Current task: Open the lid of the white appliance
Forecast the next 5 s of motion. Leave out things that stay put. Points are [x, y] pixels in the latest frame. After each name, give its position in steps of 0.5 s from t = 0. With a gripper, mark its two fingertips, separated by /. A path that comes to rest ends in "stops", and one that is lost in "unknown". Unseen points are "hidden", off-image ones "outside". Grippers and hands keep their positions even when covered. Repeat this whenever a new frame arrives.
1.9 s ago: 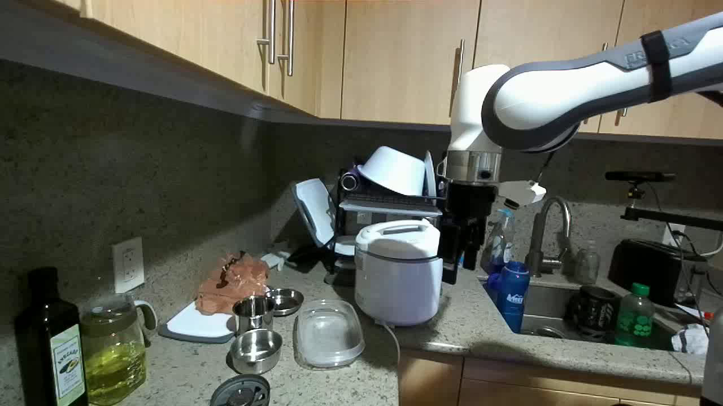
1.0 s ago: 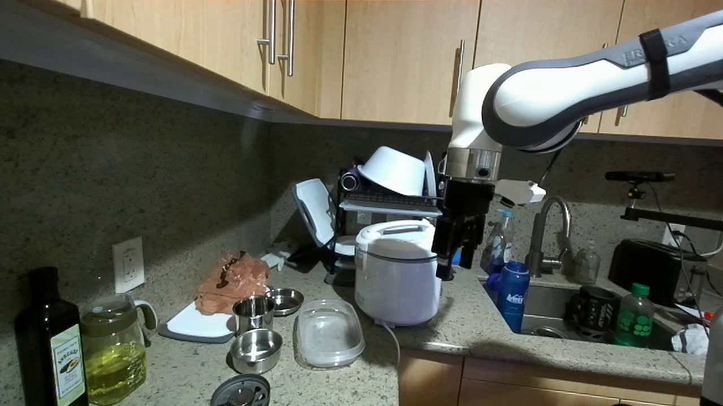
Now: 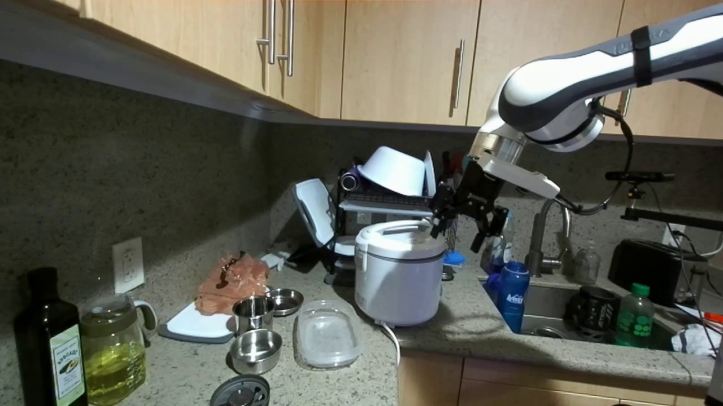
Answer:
gripper: [471, 249]/[434, 236] [479, 227]/[443, 212] [476, 228]/[440, 212] [462, 211]/[429, 199] [451, 205]/[420, 193] [440, 219]/[411, 208] [420, 217]/[396, 207] [419, 219]/[399, 211] [417, 222]/[397, 215] [409, 227]/[395, 222] [405, 226]/[397, 222]

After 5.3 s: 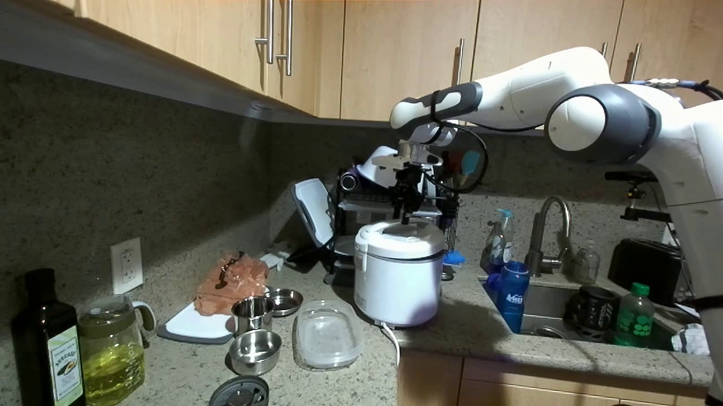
gripper: [405, 224]/[396, 221] [404, 212]/[396, 208] [412, 191]/[404, 188] [406, 200]/[390, 193] [413, 215]/[393, 209] [422, 226]/[403, 221] [428, 226]/[410, 221] [428, 227]/[410, 222] [429, 228]/[412, 223] [429, 230]/[414, 225] [420, 228]/[414, 225]

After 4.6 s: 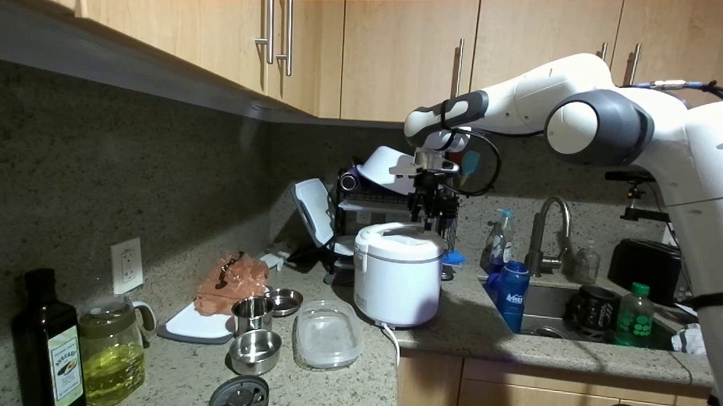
white rice cooker lid: [400, 240] [400, 237] [400, 233] [400, 230] [398, 225] [397, 221] [395, 217] [392, 214] [389, 211] stops
gripper: [427, 230]/[414, 226] [420, 228]/[414, 225] [420, 225]/[414, 222] [416, 212]/[410, 209] [413, 206]/[407, 202] [408, 198]/[402, 194] [402, 193]/[396, 189] [396, 188]/[390, 184] [391, 185]/[384, 181] stops

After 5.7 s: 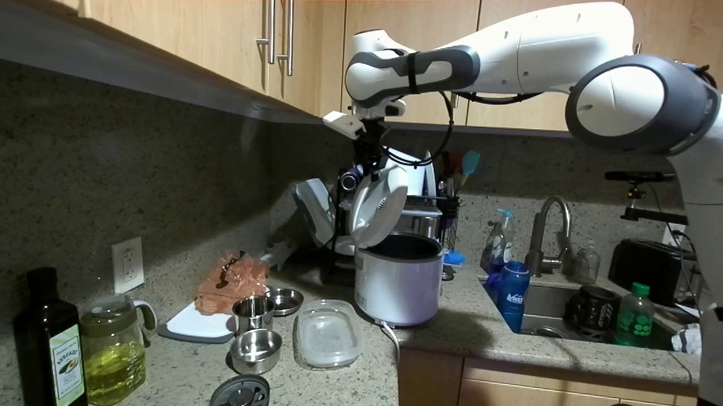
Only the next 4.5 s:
white rice cooker lid: [378, 206] [373, 204] [367, 203] [363, 202] stops
gripper: [374, 180]/[366, 175] [365, 179]/[357, 175] [354, 180]/[346, 175] [350, 181]/[337, 174] [349, 178]/[327, 167] [343, 175]/[320, 163] [335, 163]/[311, 149] [343, 158]/[316, 145] [361, 169]/[326, 158] [389, 186]/[347, 180]

